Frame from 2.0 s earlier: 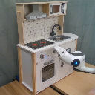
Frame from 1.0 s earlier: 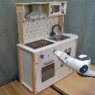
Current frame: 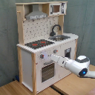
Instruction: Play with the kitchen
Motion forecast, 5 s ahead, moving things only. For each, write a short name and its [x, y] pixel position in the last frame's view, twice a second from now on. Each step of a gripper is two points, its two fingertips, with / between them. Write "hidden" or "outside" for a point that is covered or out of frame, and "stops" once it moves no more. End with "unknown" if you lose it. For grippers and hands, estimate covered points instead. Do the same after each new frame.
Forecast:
gripper: [51, 55]/[57, 57] [50, 56]/[57, 56] [50, 58]/[57, 56] [49, 58]/[55, 55] [46, 59]/[52, 56] [44, 58]/[50, 55] [40, 58]/[46, 55] [40, 57]/[43, 55] [41, 56]/[41, 56] stops

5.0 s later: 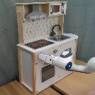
gripper: [41, 56]/[41, 56] [42, 56]/[42, 56] [42, 56]/[42, 56] [42, 56]/[42, 56] [42, 56]/[42, 56] [41, 55]/[42, 58] [40, 54]/[43, 59] [43, 54]/[46, 60] [47, 55]/[50, 60] [47, 54]/[51, 58] [47, 53]/[52, 56]

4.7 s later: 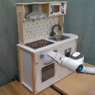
gripper: [47, 54]/[51, 57] [48, 52]/[52, 55] [48, 52]/[54, 54] [49, 52]/[54, 52] [49, 50]/[55, 50] [50, 46]/[56, 45] [51, 42]/[57, 40] [52, 37]/[58, 35] [53, 32]/[59, 30] [54, 26]/[61, 24] [55, 21]/[62, 19]

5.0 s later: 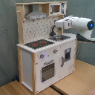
gripper: [55, 21]/[62, 19] [52, 20]/[59, 18] [49, 20]/[55, 18] [51, 15]/[57, 13] [52, 12]/[58, 11] [54, 12]/[59, 12] [52, 12]/[58, 12] [50, 11]/[56, 11] [52, 11]/[52, 11] [53, 11]/[53, 11] [54, 11]/[54, 11]

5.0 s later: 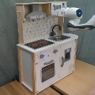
white toy microwave door: [58, 9] [59, 9] [60, 9] stops
gripper: [54, 11]/[54, 11] [56, 12]/[56, 12] [58, 12]/[58, 12] [60, 11]/[60, 11] [58, 11]/[62, 11] [60, 6]/[65, 6] outside outside outside outside outside

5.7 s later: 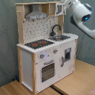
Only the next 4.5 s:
gripper: outside outside outside outside outside outside outside/[53, 1] outside/[51, 5] [49, 1]/[49, 9] [49, 4]/[48, 13]

